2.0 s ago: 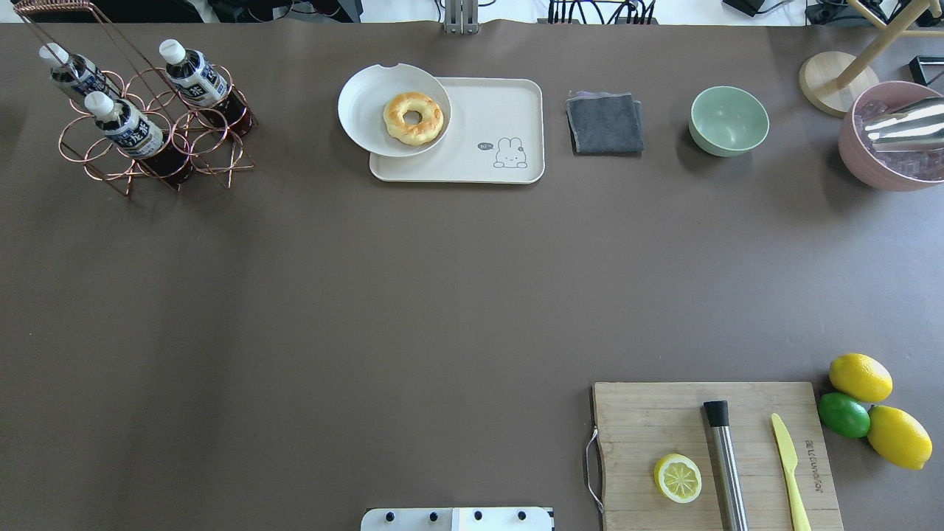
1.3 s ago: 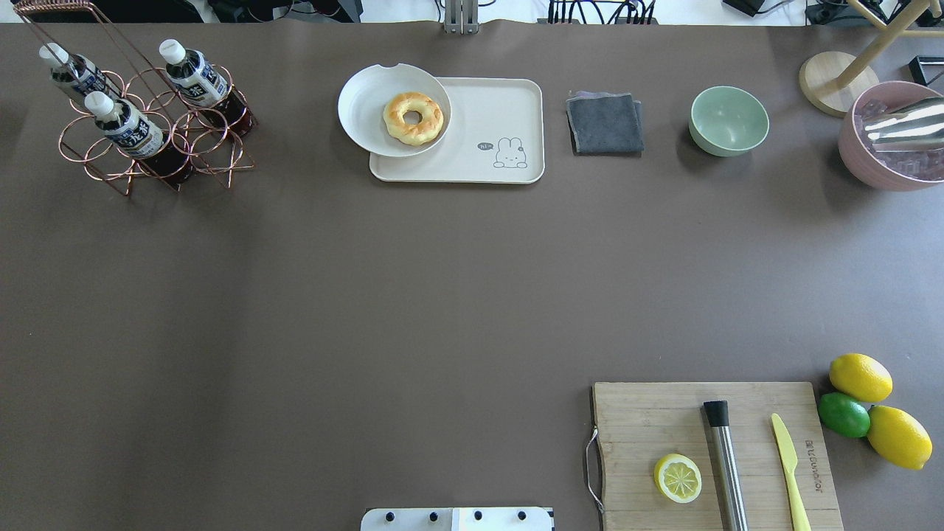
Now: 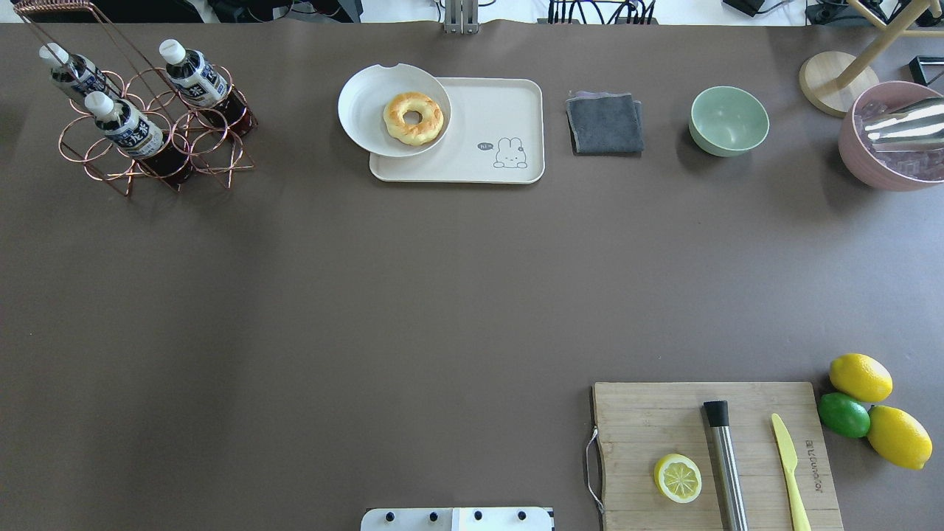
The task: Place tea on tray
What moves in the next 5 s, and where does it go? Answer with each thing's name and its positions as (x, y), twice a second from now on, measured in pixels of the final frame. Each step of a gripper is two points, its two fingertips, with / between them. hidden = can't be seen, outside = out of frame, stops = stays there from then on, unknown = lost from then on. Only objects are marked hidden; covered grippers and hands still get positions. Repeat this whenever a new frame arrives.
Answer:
robot's left gripper: outside outside outside outside outside/(44, 96) (57, 108)/(116, 114) (80, 111)/(128, 116) (96, 108)/(127, 112) (92, 101)/(125, 104) stops

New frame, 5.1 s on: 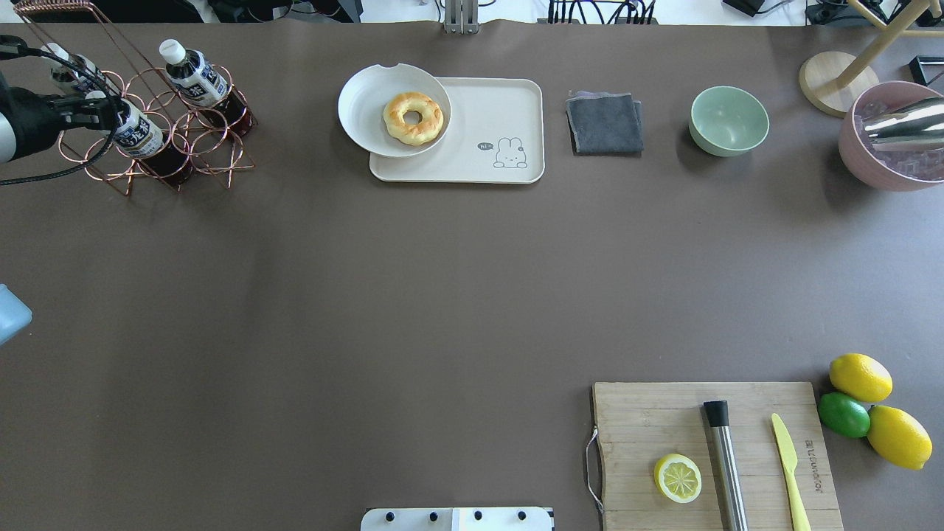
dark tea bottle with white cap: (143, 142) (135, 129) (103, 91) (91, 72) (185, 100) (358, 180) (451, 239) (457, 249) (463, 258) stops
robot's left gripper: (87, 97)/(120, 100) (89, 87)/(110, 89) (29, 13)/(52, 14) outside (126, 24)/(148, 32) (356, 126)/(377, 138) (444, 203)/(466, 214) (452, 222)/(473, 234) (455, 222)/(477, 235) (442, 207)/(499, 233) (363, 177)/(428, 199)

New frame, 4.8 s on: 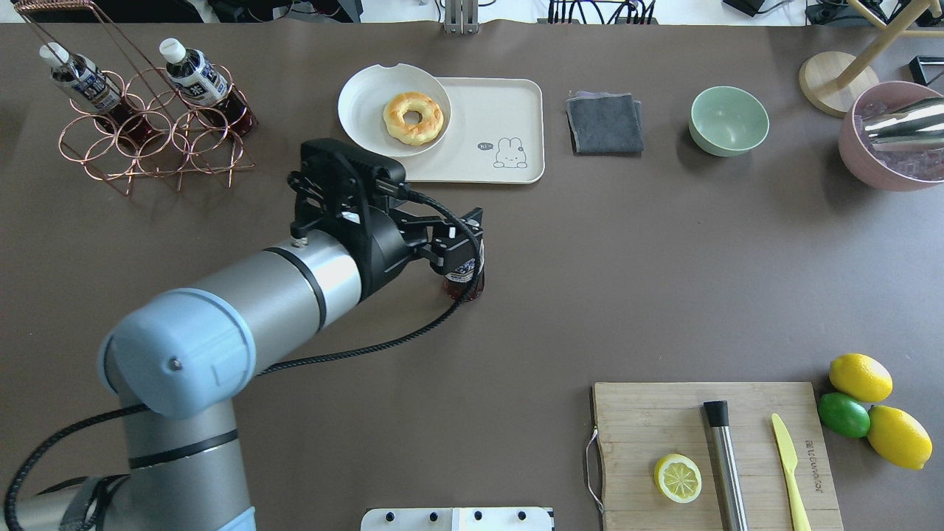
robot's left gripper: (411, 188)/(477, 212) (210, 170)/(268, 186) outside/(17, 230) outside outside stops
robot's right gripper: outside (943, 184)/outside (819, 159)/(871, 160) (583, 154)/(644, 162) (455, 192)/(527, 201) (427, 214)/(498, 221) (430, 229)/(500, 233) (430, 234)/(496, 238) (434, 241)/(494, 244) stops

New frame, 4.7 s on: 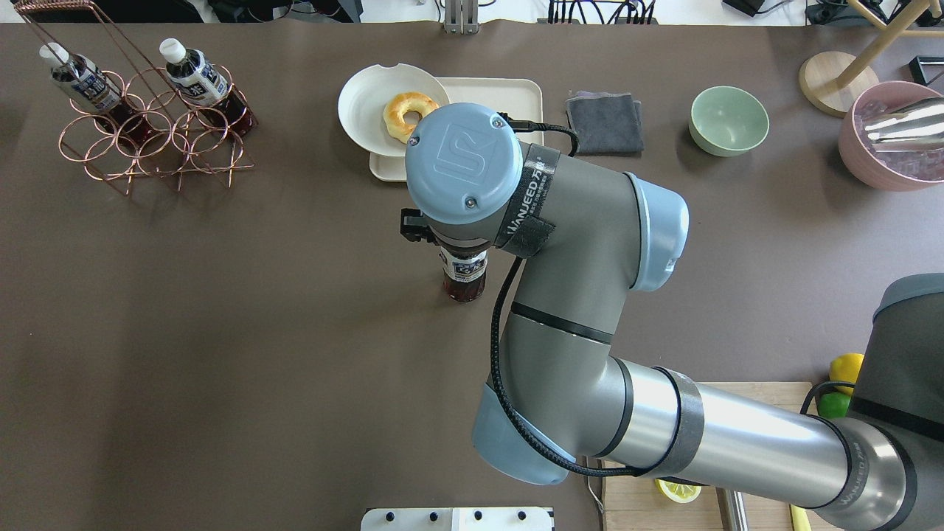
dark tea bottle with white cap: (465, 261) (465, 261) (465, 261) (478, 218) (494, 168) hidden (510, 87) stops
robot's right gripper: (439, 238)/(494, 240) (436, 237)/(489, 239) (445, 239)/(486, 241) (451, 227)/(475, 228) (479, 150)/(504, 150) (490, 63)/(512, 64) (504, 54)/(525, 55) (505, 59)/(526, 60) (505, 60)/(526, 61) (504, 60)/(527, 61) (492, 43)/(543, 47)

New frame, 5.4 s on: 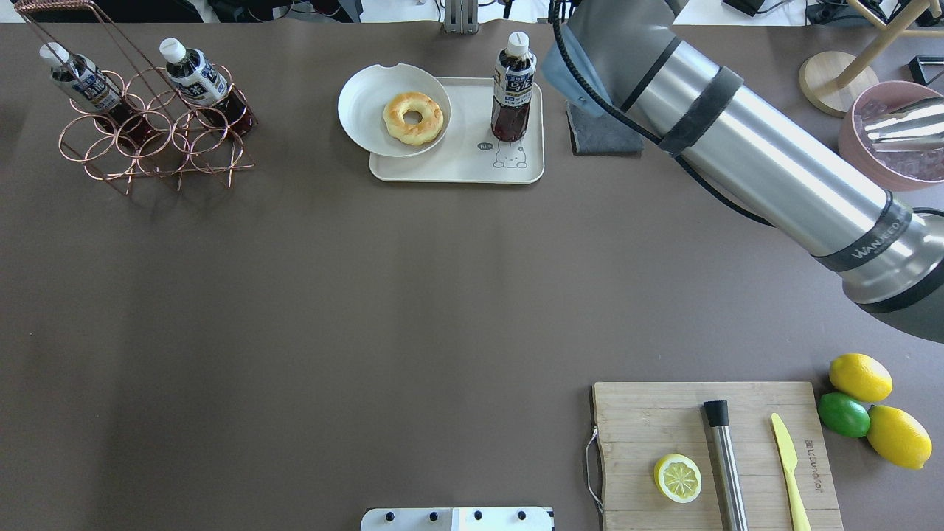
robot's right gripper: (507, 14)/(569, 23) (649, 47)/(717, 41) (783, 101)/(850, 90) outside outside outside outside outside outside stops

